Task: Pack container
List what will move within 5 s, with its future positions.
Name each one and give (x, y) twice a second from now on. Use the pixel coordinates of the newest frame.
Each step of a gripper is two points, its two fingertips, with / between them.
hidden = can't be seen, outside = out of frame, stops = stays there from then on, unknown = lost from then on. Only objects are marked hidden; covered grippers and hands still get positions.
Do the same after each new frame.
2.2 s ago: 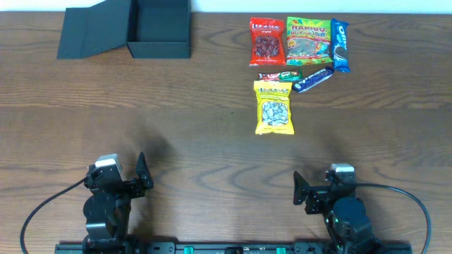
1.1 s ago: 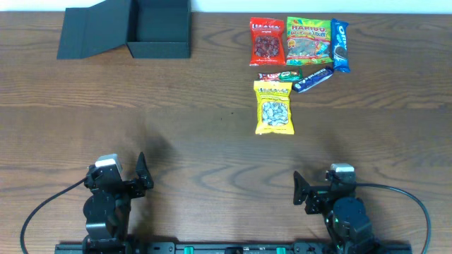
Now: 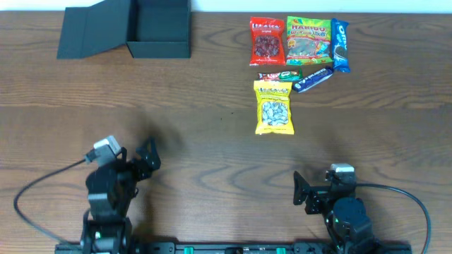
black box with hinged lid: (126, 27) (126, 27) (126, 27) (128, 30) (133, 46) (139, 66) (142, 69) (145, 71) (145, 71) (168, 72) (192, 75)
left gripper: (123, 148)/(152, 138) (122, 104)/(160, 98) (121, 59)/(168, 57) (123, 37)/(175, 38) (133, 54)/(183, 58) (147, 67)/(195, 73) (157, 62)/(205, 68) (167, 56)/(215, 64) (173, 63)/(218, 74) (197, 78)/(233, 98) (215, 94)/(245, 121)

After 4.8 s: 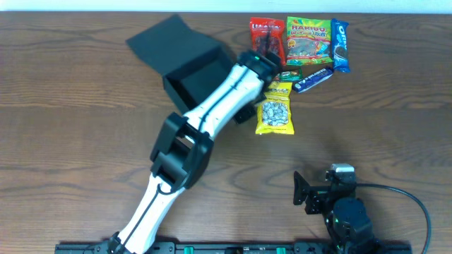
black box with hinged lid: (191, 74) (194, 75) (194, 75) (194, 75) (194, 75) (194, 75) (194, 75) (197, 75) (213, 92) (210, 88) (210, 88)
left gripper: (215, 92)/(246, 119) (215, 97)/(244, 126) (185, 62)/(229, 75) (160, 66)/(204, 76) (149, 74)/(194, 82) (146, 83)/(190, 88) (145, 92)/(186, 92) (177, 104)/(191, 106) (178, 106)/(187, 108) (173, 107)/(185, 109) (150, 90)/(194, 93)

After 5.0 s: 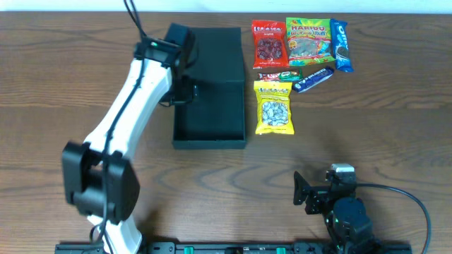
green Haribo bag: (309, 41) (309, 41) (309, 41) (309, 41) (309, 41) (309, 40) (309, 40) (309, 38) (285, 38) (227, 72) (207, 103)
left gripper: (150, 90)/(194, 93) (127, 95)/(179, 97) (127, 102)/(180, 104) (131, 92)/(184, 94) (138, 71)/(190, 72) (144, 71)/(194, 73) (150, 71)/(198, 73) (139, 70)/(187, 71) (107, 67)/(155, 63) (83, 63)/(132, 57) (81, 63)/(130, 58)
right gripper: (296, 171)/(343, 172) (296, 171)/(343, 172) (280, 172)/(306, 171) (284, 128)/(312, 125) (302, 54)/(346, 51) (299, 52)/(340, 50) (296, 50)/(333, 50) (300, 44)/(326, 43) (278, 40)/(300, 37) (217, 71)/(239, 66) (193, 104)/(218, 98)

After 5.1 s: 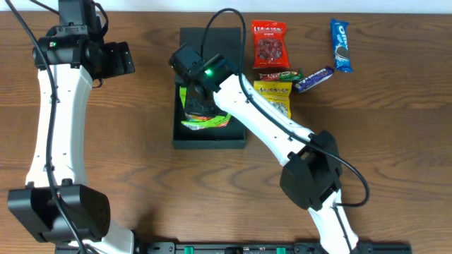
green Haribo bag: (205, 108) (208, 117) stops
blue Oreo pack: (341, 45) (341, 45) (341, 45) (341, 45) (338, 45) (345, 27) (304, 55) (251, 95) (230, 119) stops
right gripper: (191, 110)/(216, 103) (220, 71)/(260, 56) (315, 31)/(354, 32) (326, 44)/(362, 46) (329, 49)/(348, 50) (337, 30)/(353, 31) (296, 54)/(313, 54) (243, 90)/(260, 88) (225, 97)/(267, 100) (225, 100)/(260, 100) (221, 124)/(230, 125)

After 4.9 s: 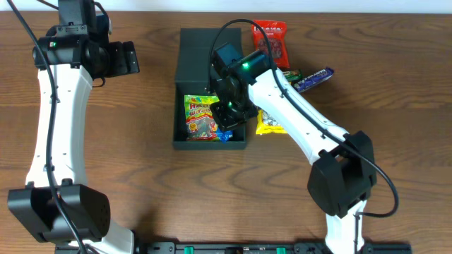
black box with hinged lid: (210, 88) (210, 88) (210, 88) (210, 89) (210, 89) (210, 89) (220, 88) stops
blue Oreo pack: (227, 116) (227, 116) (227, 116) (230, 115) (234, 115) (234, 115) (244, 114) stops
left gripper: (85, 63)/(134, 57) (86, 64)/(135, 58) (86, 65)/(135, 59) (86, 65)/(135, 59) (86, 65)/(135, 59) (86, 65)/(135, 59) (86, 65)/(135, 59) (86, 65)/(135, 59) (101, 75)/(138, 71) (157, 110)/(165, 107) (181, 118)/(185, 115)
right gripper: (220, 123)/(229, 124) (225, 130)/(233, 130) (220, 117)/(227, 119) (225, 129)/(232, 129) (217, 113)/(224, 114) (218, 114)/(225, 114) (222, 109)/(230, 109) (212, 112)/(220, 112) (217, 102)/(224, 103) (224, 109)/(231, 110) (223, 116)/(230, 117)

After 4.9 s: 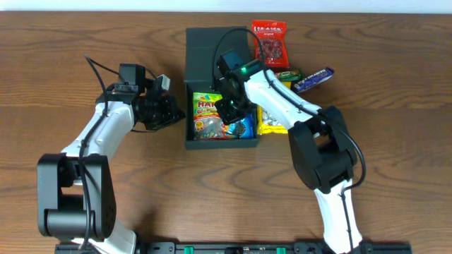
yellow candy bag: (274, 107) (274, 107) (274, 107) (274, 107) (273, 107) (280, 96) (242, 89) (209, 110) (205, 115) stops
left gripper: (181, 118)/(184, 114) (182, 120)/(186, 117) (173, 112)/(184, 106) (157, 95)/(179, 87) (141, 79)/(174, 68) (141, 79)/(174, 68) (110, 67)/(150, 55) (94, 64)/(137, 53) stops
right gripper: (223, 119)/(230, 120) (222, 103)/(229, 104) (234, 97)/(243, 98) (254, 98)/(267, 98) (275, 99)/(290, 99) (281, 82)/(294, 81) (247, 75)/(258, 74) (211, 96)/(224, 97) (205, 104)/(218, 105) (203, 101)/(224, 102) (229, 64)/(263, 62)

